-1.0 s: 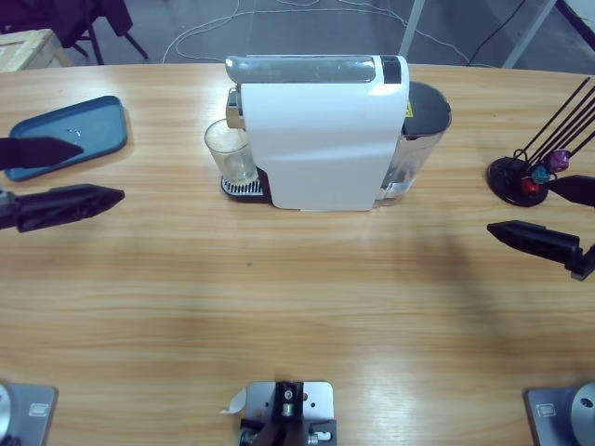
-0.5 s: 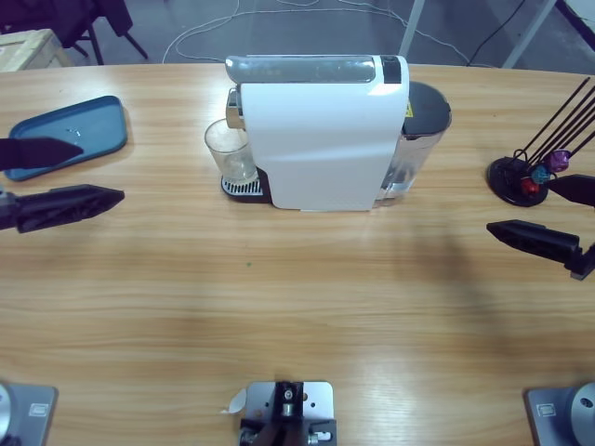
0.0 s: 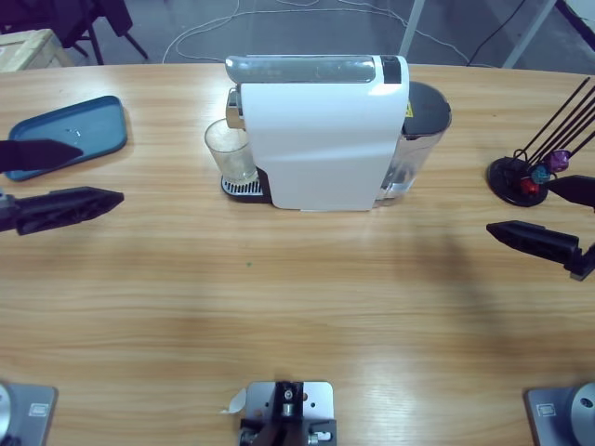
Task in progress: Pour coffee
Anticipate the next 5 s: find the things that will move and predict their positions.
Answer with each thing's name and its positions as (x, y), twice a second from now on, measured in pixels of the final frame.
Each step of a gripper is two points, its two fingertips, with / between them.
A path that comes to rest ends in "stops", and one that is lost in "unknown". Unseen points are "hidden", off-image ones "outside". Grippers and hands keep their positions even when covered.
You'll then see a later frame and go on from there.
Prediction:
clear glass cup: (232, 152) (232, 152) (232, 152) (232, 152) (232, 152) (232, 152) (232, 152) (232, 152) (226, 152) (221, 152) (120, 105)
left gripper: (83, 152)/(124, 197) (60, 140)/(102, 193) (95, 131)/(126, 189) (154, 109)/(170, 157) (192, 99)/(200, 142) (214, 107)/(221, 152) (224, 115)/(233, 161) (230, 117)/(239, 163) (225, 122)/(235, 163) (220, 126)/(231, 163) (124, 79)/(135, 104)
right gripper: (542, 185)/(486, 227) (541, 183)/(485, 225) (533, 188)/(477, 229) (522, 194)/(467, 235) (515, 198)/(461, 239) stops

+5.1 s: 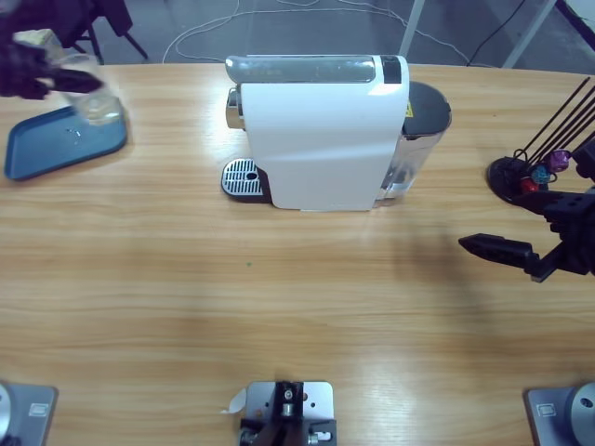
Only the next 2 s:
clear glass cup: (87, 89) (49, 112) (46, 118) stops
left gripper: (92, 63)/(103, 85) (60, 90)/(68, 103) (56, 98)/(63, 110) (19, 64)/(29, 84) (21, 129)/(46, 163)

